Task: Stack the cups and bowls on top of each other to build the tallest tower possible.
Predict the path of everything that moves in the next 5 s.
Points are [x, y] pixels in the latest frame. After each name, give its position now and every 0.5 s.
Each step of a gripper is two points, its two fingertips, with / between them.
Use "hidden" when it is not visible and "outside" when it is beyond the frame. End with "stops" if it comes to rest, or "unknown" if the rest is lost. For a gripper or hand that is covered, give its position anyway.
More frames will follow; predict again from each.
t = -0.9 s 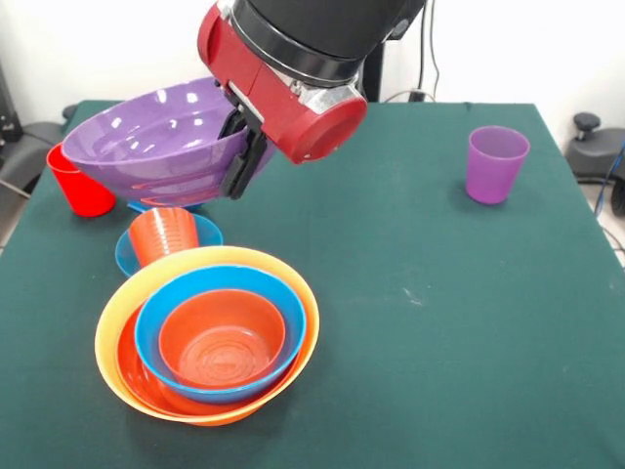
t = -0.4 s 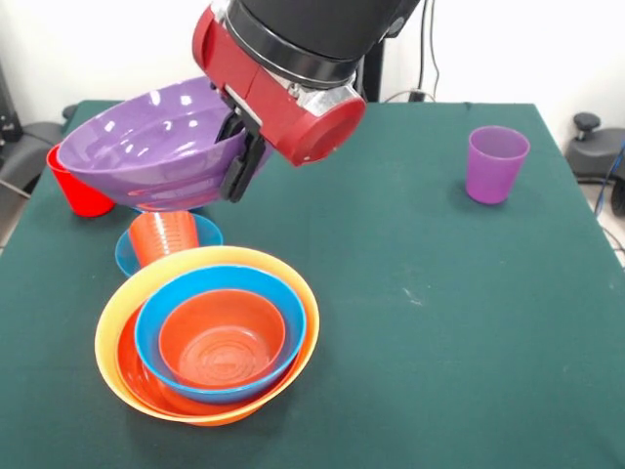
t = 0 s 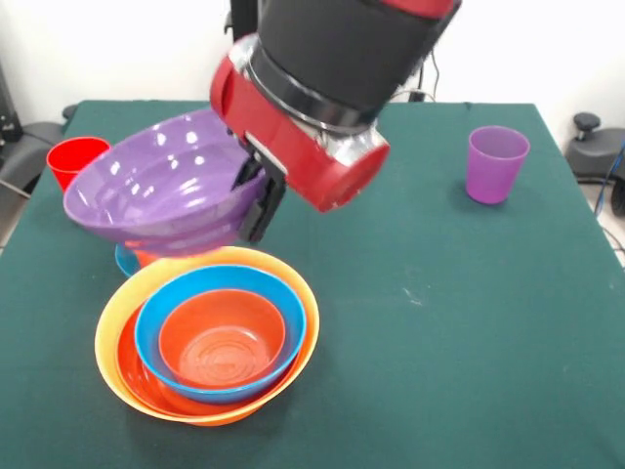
large purple bowl: [173, 182] [193, 251] [175, 250] [195, 261] [225, 273] [223, 302] [207, 323] [205, 323] [206, 324] [206, 321] [210, 318]
gripper: [236, 225]/[236, 225] [260, 304]/[260, 304] [240, 319]/[240, 319] [227, 319]/[227, 319] [288, 334]/[288, 334] [288, 357]/[288, 357] [266, 393]/[266, 393] [264, 391]/[264, 391] [263, 394]/[263, 394] [260, 389]/[260, 389] [245, 391]/[211, 357]

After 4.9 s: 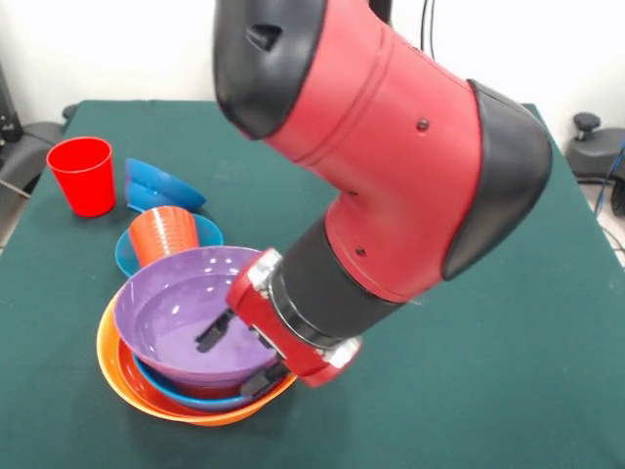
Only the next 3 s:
gripper: [259, 397]/[229, 368] [236, 387]/[202, 351] [240, 404]/[203, 367] [254, 445]/[215, 406] [288, 457]/[248, 417] [374, 451]/[326, 412] [457, 349]/[402, 315]

